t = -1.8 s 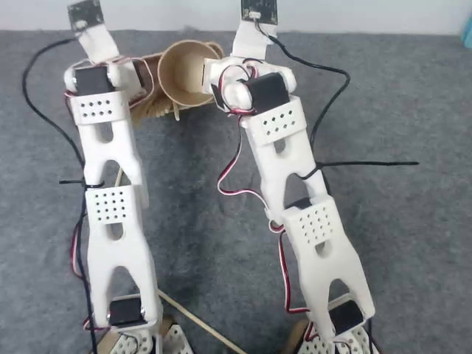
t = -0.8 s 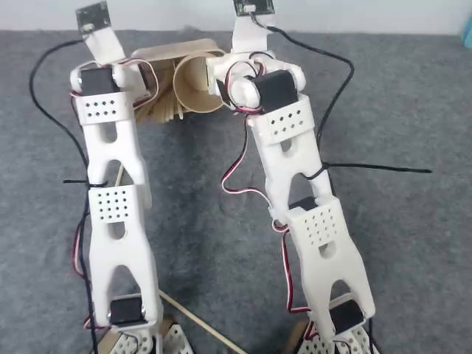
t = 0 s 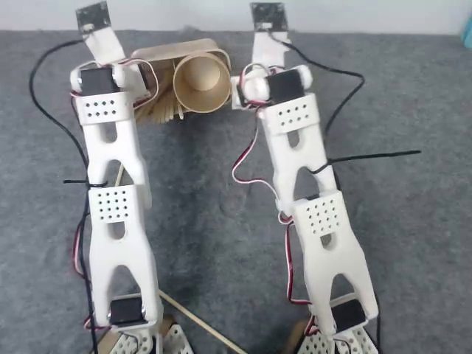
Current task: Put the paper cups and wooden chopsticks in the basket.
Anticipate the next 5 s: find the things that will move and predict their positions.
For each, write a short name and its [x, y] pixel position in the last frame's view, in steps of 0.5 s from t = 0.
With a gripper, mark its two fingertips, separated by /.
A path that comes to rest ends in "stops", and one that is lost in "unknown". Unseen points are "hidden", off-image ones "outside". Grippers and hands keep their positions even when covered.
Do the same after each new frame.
stack of brown paper cups: [202, 81] [198, 77] [200, 77] [201, 76] [199, 74] [197, 74] [198, 83] [209, 88] [226, 88] [252, 102] [289, 135]
beige plastic basket: [176, 78] [172, 75] [172, 74] [173, 74] [169, 71] [166, 70] [169, 76] [169, 79] [168, 77] stops
left gripper: [130, 91]/[136, 89] [128, 91]/[133, 89] [128, 91]/[134, 89] [129, 91]/[135, 89] [128, 92]/[133, 90] [124, 91]/[130, 89] [121, 87]/[127, 86] stops
right gripper: [239, 94]/[260, 91] [230, 91]/[251, 88] [227, 90]/[249, 87] [220, 88]/[242, 84] [212, 90]/[231, 84] [212, 91]/[225, 86] [218, 91]/[226, 89] [231, 91]/[238, 90] [249, 90]/[257, 89] [265, 97]/[275, 96] [277, 115]/[294, 113]

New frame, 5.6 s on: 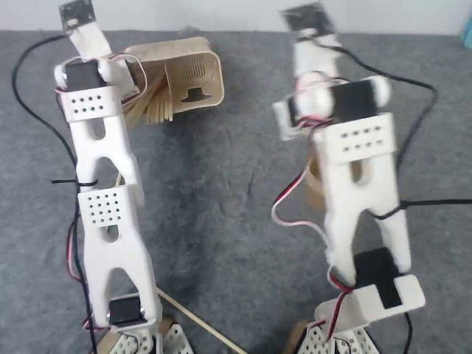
beige plastic basket: [167, 76] [165, 75] [163, 73] [164, 72] [165, 72] [165, 72] [165, 72] [175, 90] [191, 123] [204, 142] [213, 148]
bundle of wooden chopsticks: [152, 91] [152, 90] [153, 88] [153, 86] [153, 86] [153, 86] [153, 88] [151, 107] [163, 137] [173, 145] [180, 138]
left gripper: [119, 87]/[125, 86] [119, 87]/[125, 86] [119, 87]/[125, 86] [119, 87]/[125, 86] [119, 87]/[125, 86] [119, 87]/[125, 86] [119, 87]/[125, 86] [121, 94]/[127, 93] [129, 116]/[136, 115] [97, 108]/[112, 104] [37, 80]/[66, 69]
right gripper: [291, 137]/[317, 133] [238, 116]/[262, 108] [209, 102]/[231, 92] [218, 100]/[239, 92] [226, 100]/[246, 92] [215, 91]/[235, 83] [217, 91]/[224, 89] [230, 99]/[236, 97] [248, 124]/[255, 122] [260, 138]/[272, 136] [269, 141]/[287, 139]

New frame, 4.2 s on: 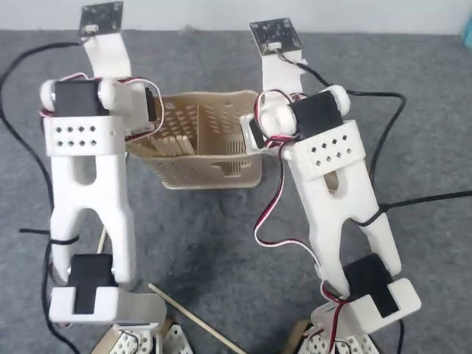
beige plastic basket: [198, 138] [207, 144] [217, 151] stops
bundle of wooden chopsticks: [168, 150] [176, 143] [184, 136] stops
wooden chopstick: [111, 209] [111, 209] [111, 209] [111, 209] [111, 209] [112, 209] [114, 209] [114, 209] [105, 168] [94, 117] [83, 66]
left gripper: [133, 125]/[140, 125] [73, 97]/[94, 90] [13, 68]/[48, 56] [35, 125]/[71, 124] [88, 164]/[120, 168] [107, 169]/[131, 170] [113, 167]/[129, 167] [122, 169]/[132, 169] [102, 126]/[111, 126] [74, 72]/[83, 71] [46, 18]/[56, 15]
right gripper: [255, 136]/[263, 134] [264, 139]/[278, 137] [273, 142]/[293, 140] [294, 178]/[321, 174] [308, 218]/[332, 213] [313, 232]/[332, 228] [319, 230]/[333, 227] stops

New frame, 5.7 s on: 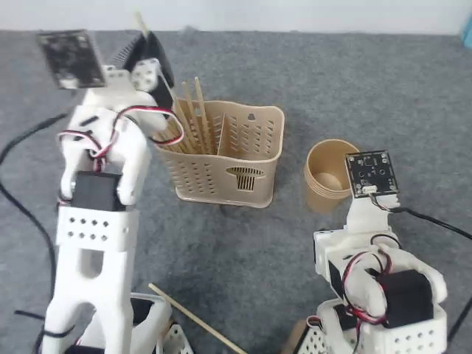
wooden chopstick: [170, 88] [181, 136] stops
wooden chopstick: [201, 322] [201, 322] [201, 322] [201, 322] [201, 322] [201, 322] [201, 322] [201, 322] [201, 322] [184, 284] [187, 225]
left gripper: [144, 33]/[151, 32] [78, 65]/[131, 56] outside outside outside outside outside outside outside outside outside
right gripper: [320, 232]/[332, 229] [299, 243]/[313, 237] [226, 319]/[218, 298] [195, 347]/[188, 322] [193, 344]/[201, 322] [201, 335]/[211, 318] [203, 332]/[211, 320] [202, 330]/[209, 322] [204, 327]/[208, 323] [191, 296]/[197, 289] [192, 240]/[199, 232]

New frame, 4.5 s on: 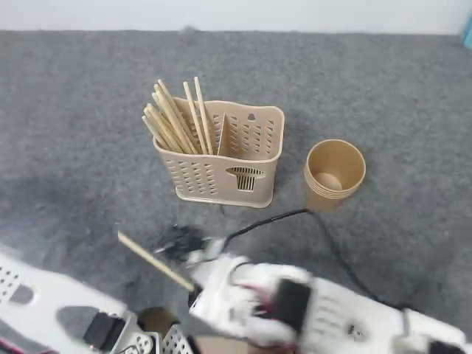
stack of brown paper cups: [334, 176] [334, 176] [334, 176] [334, 176] [334, 176] [334, 176] [334, 176] [334, 176] [335, 173] [337, 159] [332, 110]
wooden chopstick: [184, 284] [187, 225] [200, 144] [209, 81] [203, 90] [202, 114] [202, 133] stops
left gripper: outside outside outside [7, 98]/[20, 89] [43, 156]/[72, 149] [78, 179]/[106, 174] [107, 198]/[131, 194] [110, 201]/[124, 198] [112, 202]/[120, 201] stops
right gripper: [191, 296]/[197, 289] [192, 240]/[199, 232] [199, 157]/[208, 151] [203, 90]/[213, 87] [208, 98]/[219, 94] [251, 129]/[273, 112] [296, 154]/[326, 134] [340, 160]/[365, 165] [348, 163]/[366, 168] [356, 158]/[366, 162] [355, 118]/[362, 121]

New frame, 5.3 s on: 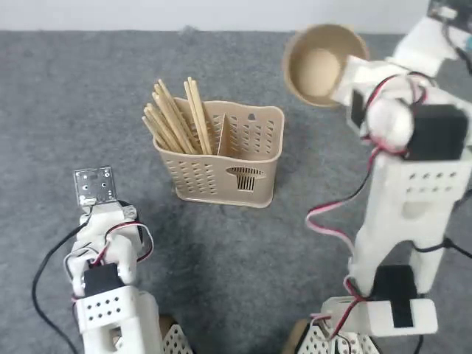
stack of brown paper cups: [325, 66] [300, 89] [274, 113] [249, 136] stops
wooden chopstick: [202, 133] [205, 133] [208, 133] stops
left gripper: [112, 202]/[120, 201] [113, 202]/[121, 201] [113, 202]/[121, 201] [114, 202]/[122, 201] [121, 201]/[128, 200] [133, 202]/[141, 202] [144, 204]/[151, 204] [152, 205]/[159, 206] [156, 220]/[162, 221] [157, 224]/[164, 225] [157, 224]/[164, 225]
right gripper: [351, 80]/[358, 83] [327, 96]/[338, 98] [302, 113]/[317, 113] [278, 130]/[296, 128] [311, 153]/[331, 151] [335, 192]/[350, 192] [339, 215]/[351, 216] [336, 224]/[345, 224] [333, 252]/[340, 252] [332, 258]/[339, 258] [332, 258]/[339, 258]

